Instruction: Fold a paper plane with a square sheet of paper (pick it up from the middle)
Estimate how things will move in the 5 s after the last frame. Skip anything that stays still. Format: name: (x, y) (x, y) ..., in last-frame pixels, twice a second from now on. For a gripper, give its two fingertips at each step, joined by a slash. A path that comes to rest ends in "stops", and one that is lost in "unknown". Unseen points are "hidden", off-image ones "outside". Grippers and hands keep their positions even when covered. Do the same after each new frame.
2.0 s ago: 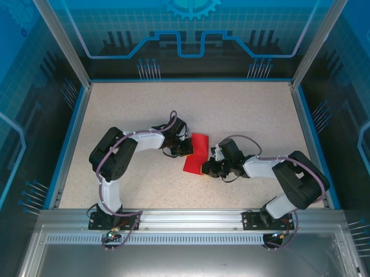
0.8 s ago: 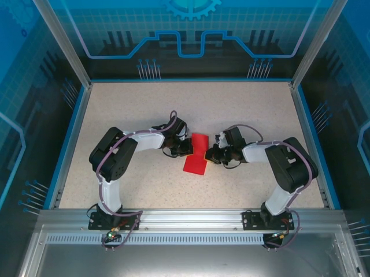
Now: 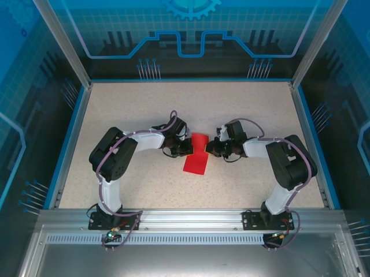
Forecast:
robot's right gripper: (205, 151)/(205, 151) (205, 153)/(206, 153) (206, 148)/(206, 148) (206, 148)/(206, 149) (207, 144)/(207, 145) (206, 141)/(207, 141) (207, 142)/(207, 142) (209, 138)/(209, 138) stops

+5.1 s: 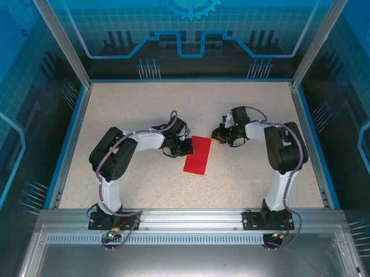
robot's right gripper: (211, 138)/(211, 138) (206, 139)/(206, 140) (207, 148)/(207, 148) (206, 159)/(206, 159) (204, 159)/(204, 159) (203, 164)/(203, 165) (200, 168)/(201, 168) (200, 172)/(201, 172) (199, 175)/(200, 175) (209, 143)/(210, 144) (209, 139)/(209, 139)

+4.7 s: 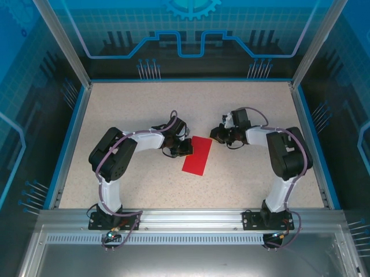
robot's left gripper: (191, 154)/(191, 154) (191, 154)/(191, 154) (188, 156)/(189, 156) (183, 152)/(185, 151) (175, 153)/(179, 152) (176, 155)/(180, 153) (176, 157)/(181, 155) (177, 157)/(182, 155) (179, 159)/(184, 156) (181, 162)/(187, 159) (182, 163)/(188, 160)
robot's right gripper: (209, 136)/(210, 137) (208, 138)/(209, 139) (212, 133)/(214, 134) (211, 150)/(214, 151) (212, 156)/(214, 157) (206, 156)/(208, 157) (203, 154)/(205, 155) (199, 150)/(201, 151) (201, 146)/(203, 146) (204, 156)/(206, 157) (202, 156)/(205, 157)

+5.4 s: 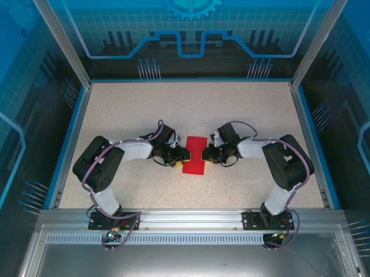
robot's left gripper: (184, 163)/(190, 160) (187, 162)/(192, 159) (190, 158)/(193, 156) stops
robot's right gripper: (202, 158)/(204, 159) (202, 158)/(204, 159) (210, 149)/(215, 149) (223, 147)/(234, 147) (203, 166)/(212, 161) (197, 172)/(207, 164) (182, 174)/(192, 164) (186, 171)/(191, 166) (189, 168)/(191, 166) (182, 172)/(191, 164) (188, 168)/(191, 166)

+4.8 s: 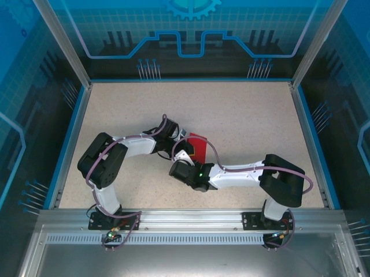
robot's left gripper: (191, 156)/(194, 154) (191, 157)/(194, 154) (182, 153)/(191, 149) (180, 153)/(188, 149) (181, 155)/(187, 152) (183, 157)/(189, 155) (184, 158)/(189, 156) (187, 157)/(191, 156) (189, 156)/(193, 155) stops
robot's right gripper: (187, 169)/(192, 165) (189, 167)/(190, 167) (197, 164)/(197, 164) (198, 162)/(198, 162) (199, 159)/(199, 159) (202, 160)/(202, 160) stops

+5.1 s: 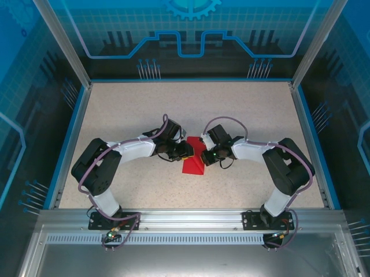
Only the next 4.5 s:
robot's right gripper: (203, 159)/(203, 159) (203, 159)/(203, 159) (203, 159)/(203, 159) (203, 159)/(203, 159) (203, 158)/(203, 158) (202, 154)/(205, 153) (200, 166)/(201, 166) (196, 168)/(197, 168) (199, 169)/(200, 169) (199, 170)/(200, 170)

